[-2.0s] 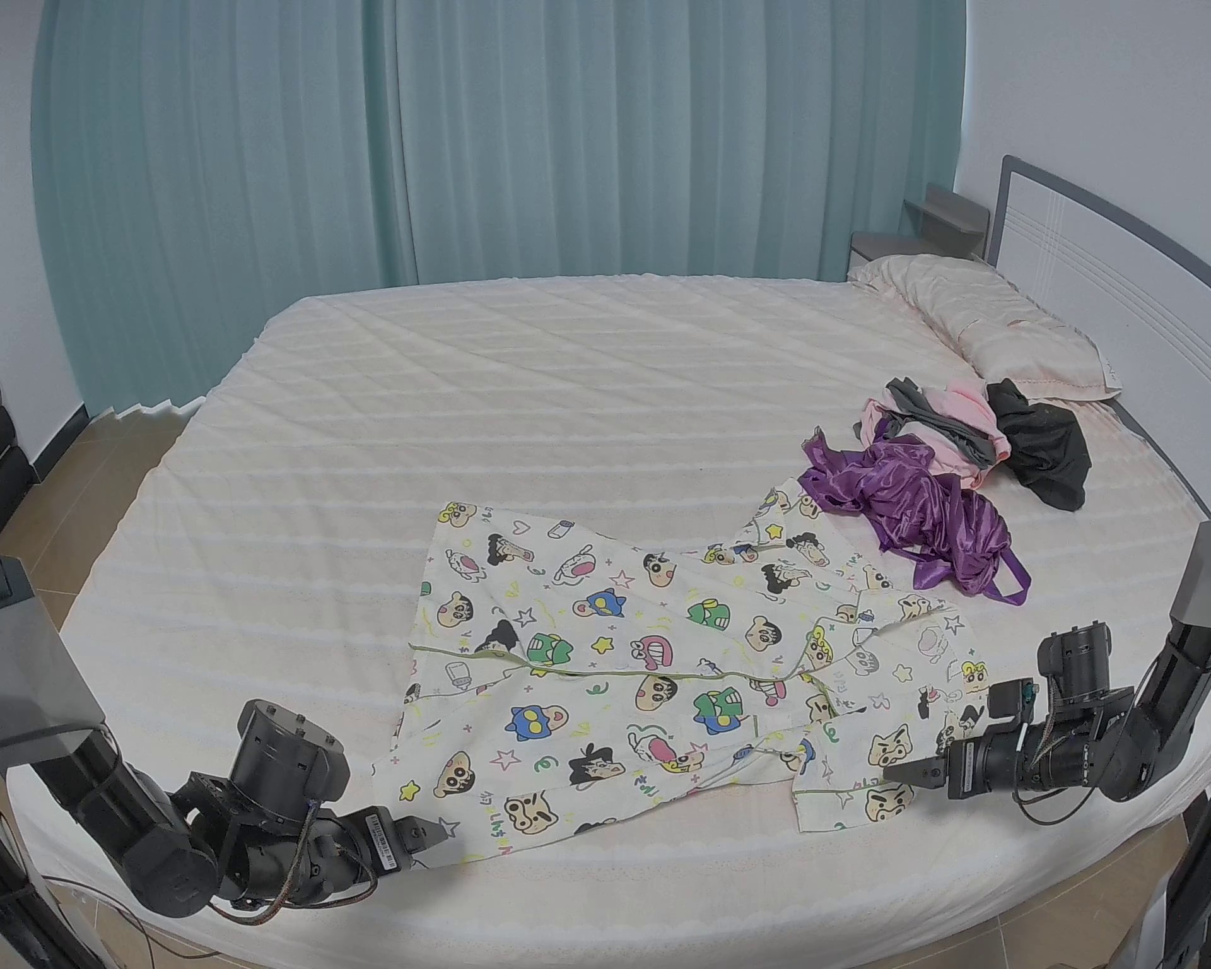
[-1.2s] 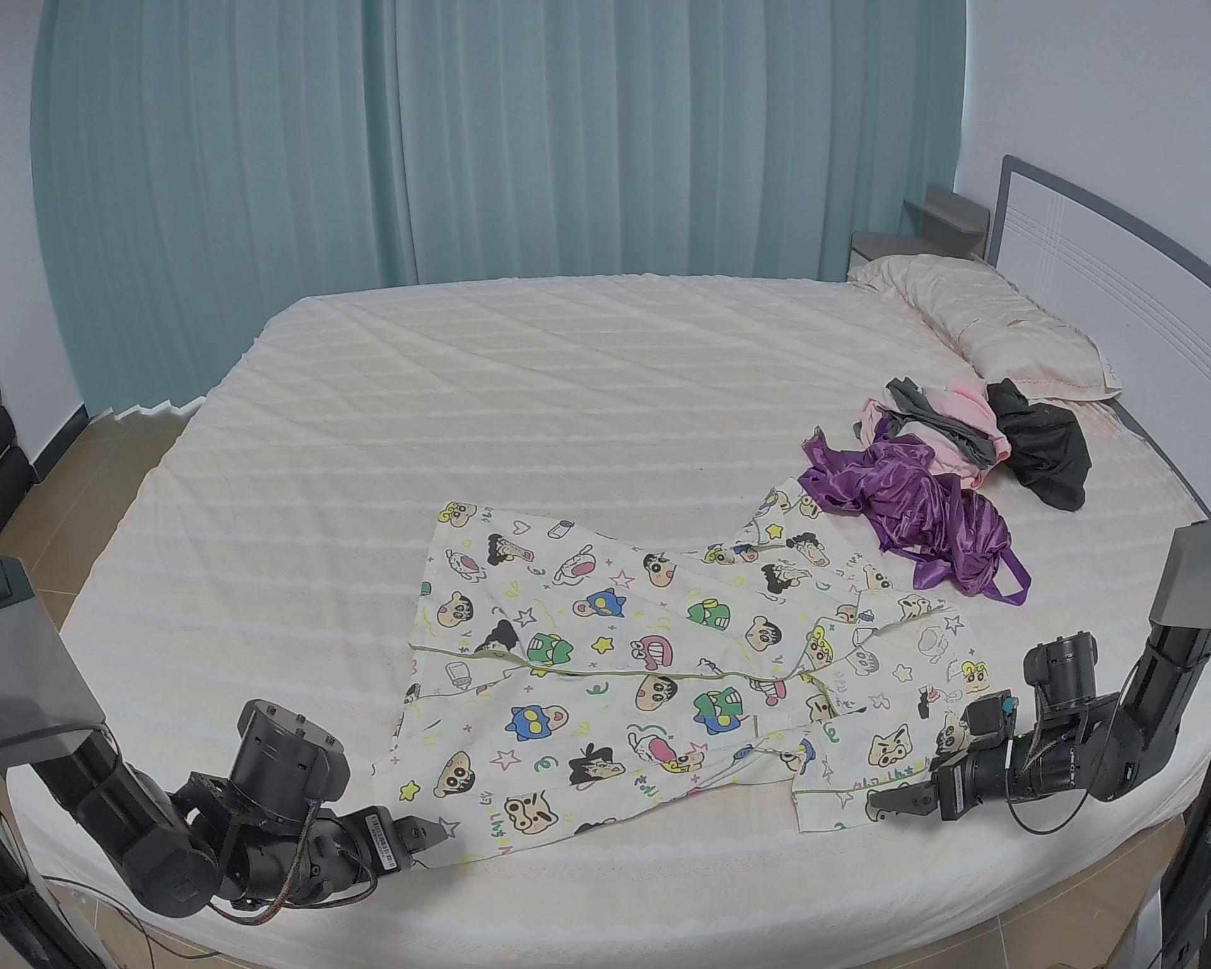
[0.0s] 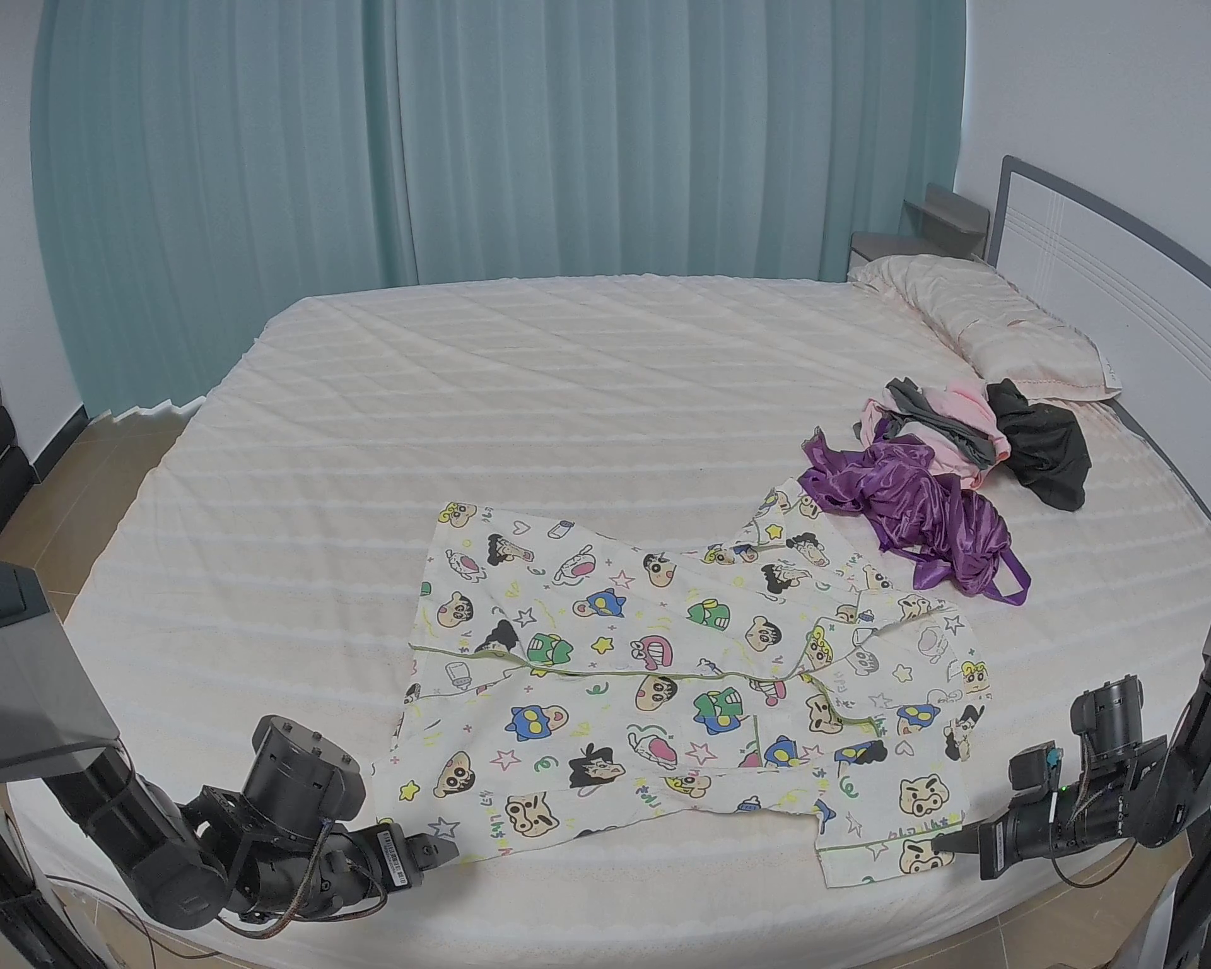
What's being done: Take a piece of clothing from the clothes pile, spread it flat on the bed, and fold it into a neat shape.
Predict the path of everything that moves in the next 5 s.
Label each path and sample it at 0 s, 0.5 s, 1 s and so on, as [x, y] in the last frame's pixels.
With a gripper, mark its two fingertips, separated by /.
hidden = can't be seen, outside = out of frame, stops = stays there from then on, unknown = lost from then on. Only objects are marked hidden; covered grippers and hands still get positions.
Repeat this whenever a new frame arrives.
white cartoon-print pajama shirt: [689, 683] [692, 686] [693, 687] [692, 692] [691, 700] [684, 723] [679, 734] stops
robot's left gripper: [362, 874]/[451, 851] [378, 870]/[463, 840] [369, 865]/[453, 832] [379, 856]/[443, 830] [391, 859]/[396, 857] [376, 899]/[382, 898] [380, 923]/[386, 923] [332, 924]/[424, 931] [310, 853]/[403, 843] [323, 811]/[411, 796] [351, 780]/[429, 747]
robot's right gripper: [935, 840]/[938, 838] [942, 851]/[945, 849] [946, 855]/[949, 853] [946, 862]/[950, 860] [959, 883]/[962, 881] [970, 916]/[974, 914] [973, 933]/[976, 931] [946, 949]/[1002, 912] [955, 890]/[1014, 855] [943, 855]/[997, 836] [942, 858]/[995, 840]

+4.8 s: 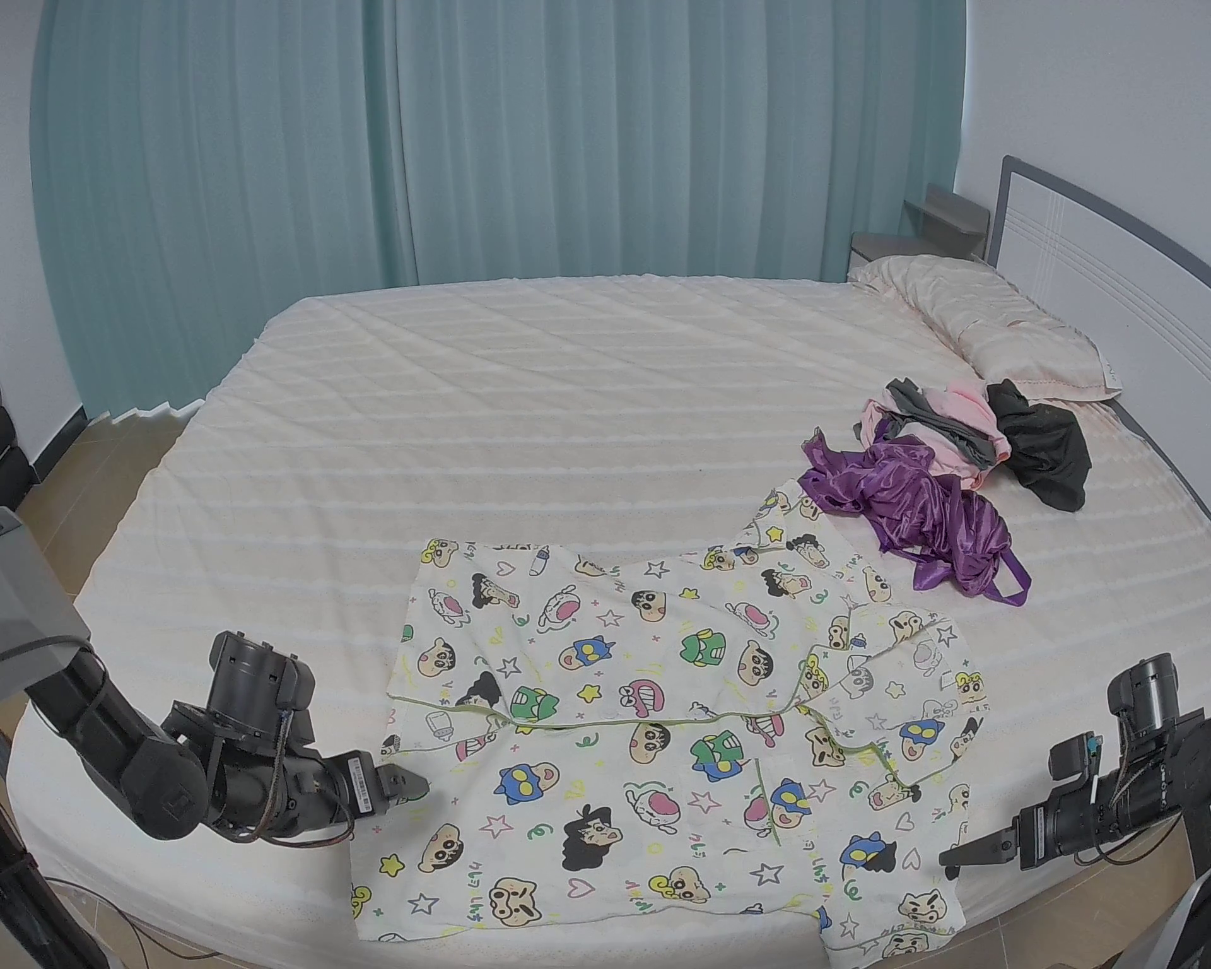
robot's left gripper: [337, 810]/[422, 790] [363, 773]/[438, 737] [396, 762]/[415, 753] [381, 739]/[386, 736] [375, 703]/[380, 700] [350, 719]/[409, 694] [350, 689]/[421, 655] [374, 696]/[442, 660] [397, 686]/[402, 684] [380, 701]/[384, 699] [366, 705]/[370, 703]

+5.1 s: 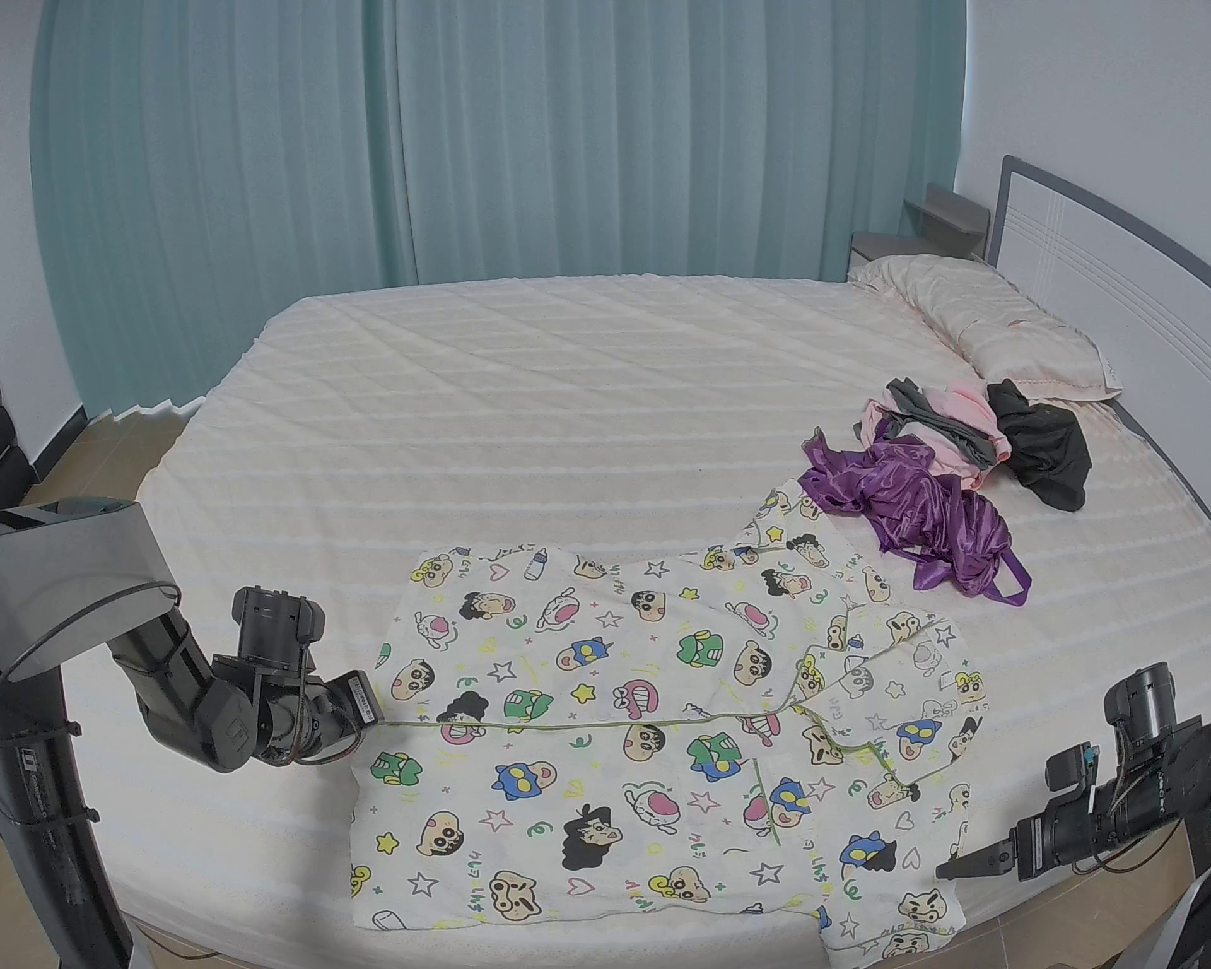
white cartoon-print pajama shirt: [670, 736] [668, 736] [668, 736] [667, 736] [627, 737] [596, 741] [597, 768] stops
robot's left gripper: [363, 712]/[367, 710] [349, 711]/[354, 709] [313, 718]/[383, 686] [304, 729]/[374, 689] [315, 736]/[388, 697] [320, 736]/[393, 695] [321, 735]/[391, 690] [320, 741]/[390, 694] [322, 738]/[390, 690] [328, 747]/[395, 700] [338, 753]/[403, 704]
robot's right gripper: [939, 870]/[993, 851] [939, 870]/[993, 850] [940, 869]/[993, 850] [941, 868]/[994, 849] [941, 868]/[994, 849] [941, 867]/[994, 849] [935, 808]/[987, 806] [845, 606]/[904, 655] [750, 534]/[813, 589] [710, 528]/[773, 580] [687, 528]/[750, 577]

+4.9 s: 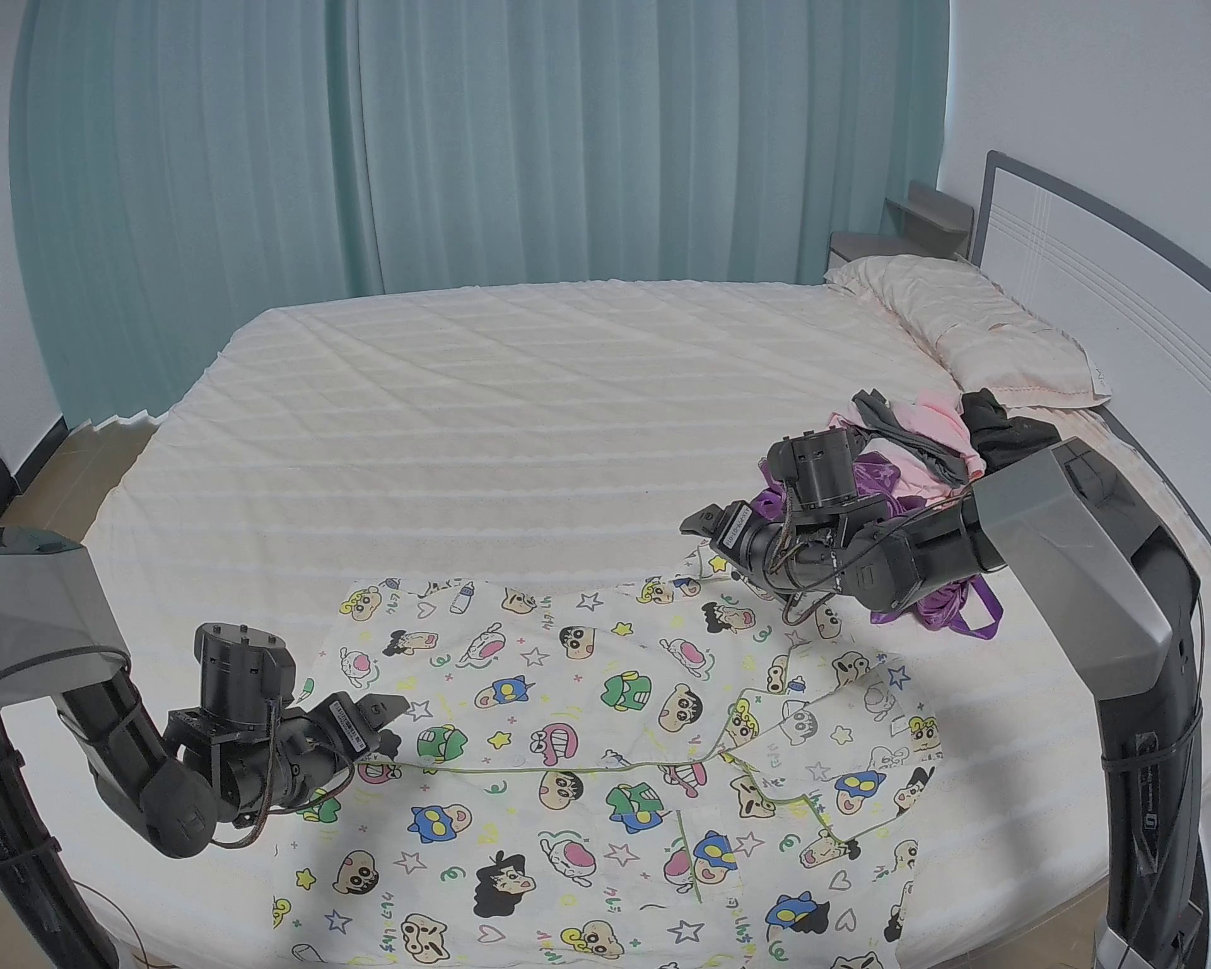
robot's right gripper: [689, 527]/[753, 577] [689, 527]/[751, 576] [682, 533]/[744, 580] [672, 540]/[733, 587] [658, 541]/[719, 588] [648, 517]/[703, 567] [633, 500]/[690, 548] [630, 488]/[697, 522] [738, 525]/[806, 547] [741, 555]/[808, 571] [775, 567]/[779, 568]

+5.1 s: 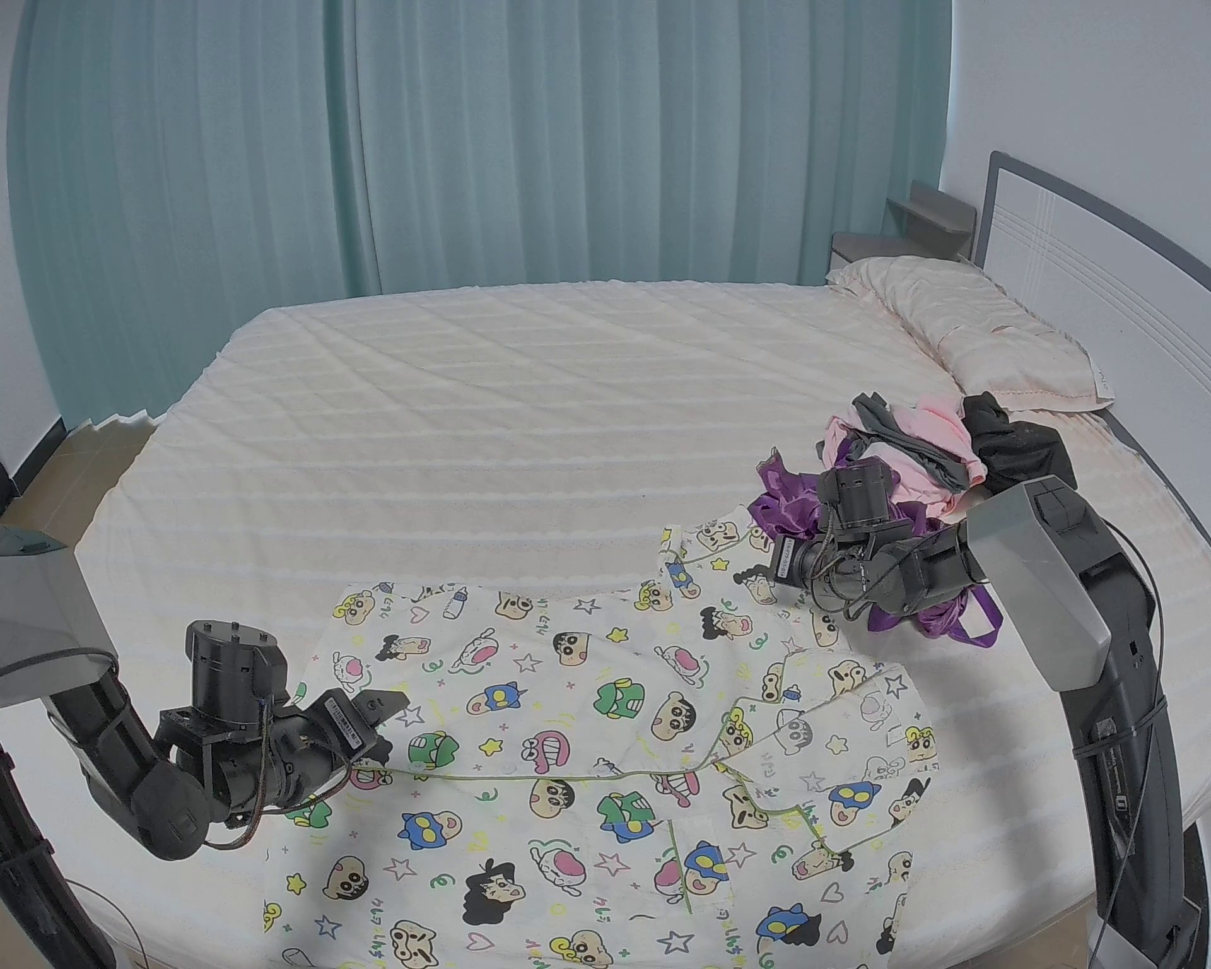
robot's left gripper: [340, 753]/[404, 702] [340, 753]/[404, 701] [332, 736]/[393, 682] [309, 653]/[364, 592] [327, 603]/[382, 555] [333, 604]/[390, 567] [329, 596]/[385, 560] [338, 599]/[390, 568] [350, 588]/[353, 586] [335, 580]/[338, 578] [297, 595]/[349, 558]
robot's right gripper: [782, 566]/[786, 567] [795, 561]/[798, 562] [766, 551]/[831, 572] [789, 582]/[859, 603] [837, 634]/[905, 665] [869, 660]/[930, 694] [870, 671]/[932, 704] [865, 674]/[924, 711] [861, 675]/[919, 714] [861, 678]/[919, 717] [870, 683]/[928, 721]

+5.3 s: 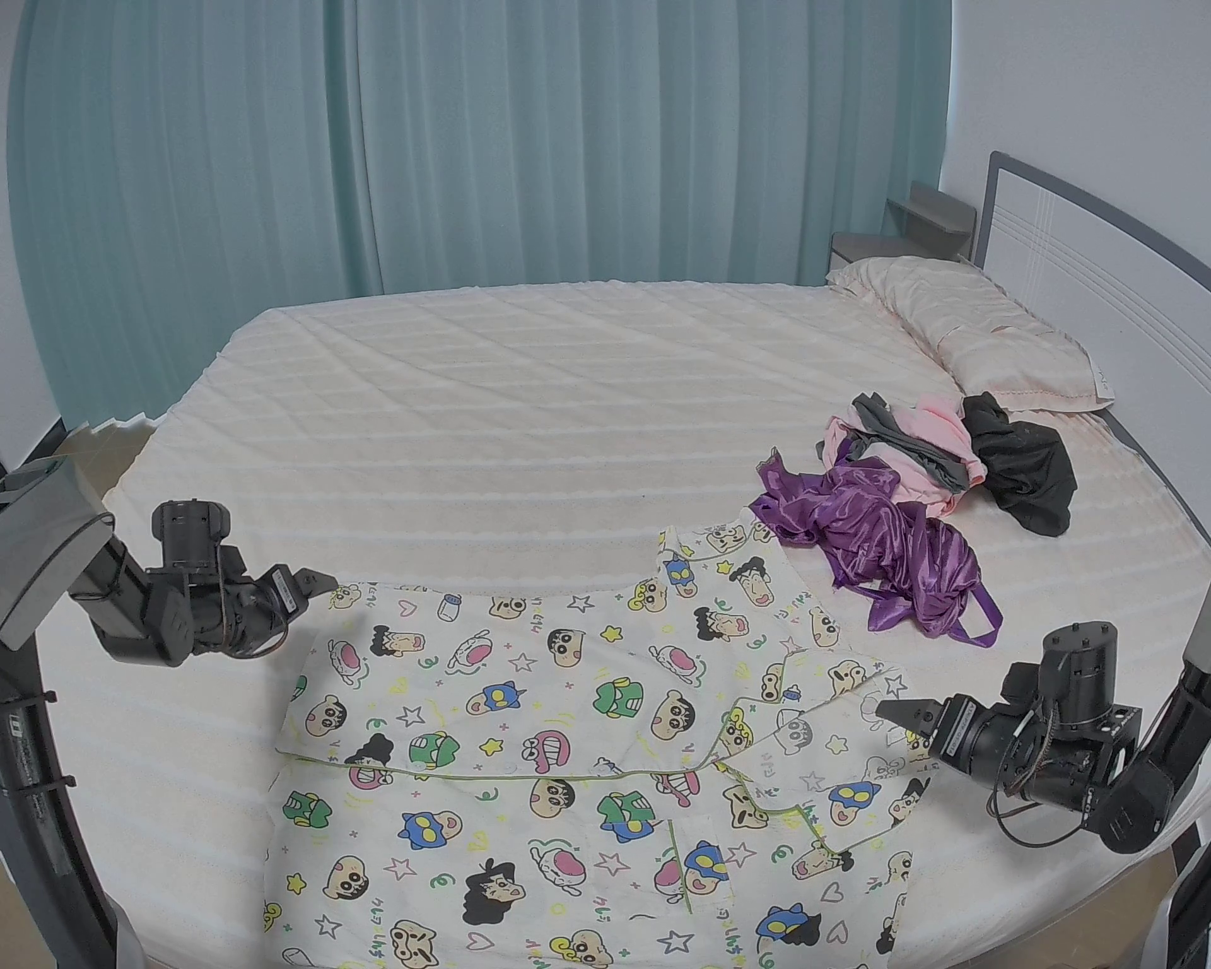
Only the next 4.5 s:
white cartoon-print pajama shirt: [590, 778] [590, 742] [594, 691] [594, 689] [594, 687] [594, 687] [594, 685] [594, 682] [594, 670] [596, 672]
robot's left gripper: [281, 627]/[334, 587] [285, 748]/[342, 707] [272, 828]/[328, 786] [272, 852]/[331, 811] [295, 844]/[335, 812] [304, 831]/[308, 828] stops
robot's right gripper: [882, 706]/[939, 741] [893, 729]/[947, 763] [888, 733]/[943, 770] [879, 746]/[935, 780] [874, 754]/[931, 787] [871, 755]/[931, 786] [837, 766]/[904, 783] [847, 736]/[852, 737] [848, 682]/[854, 684] [850, 692]/[911, 714]

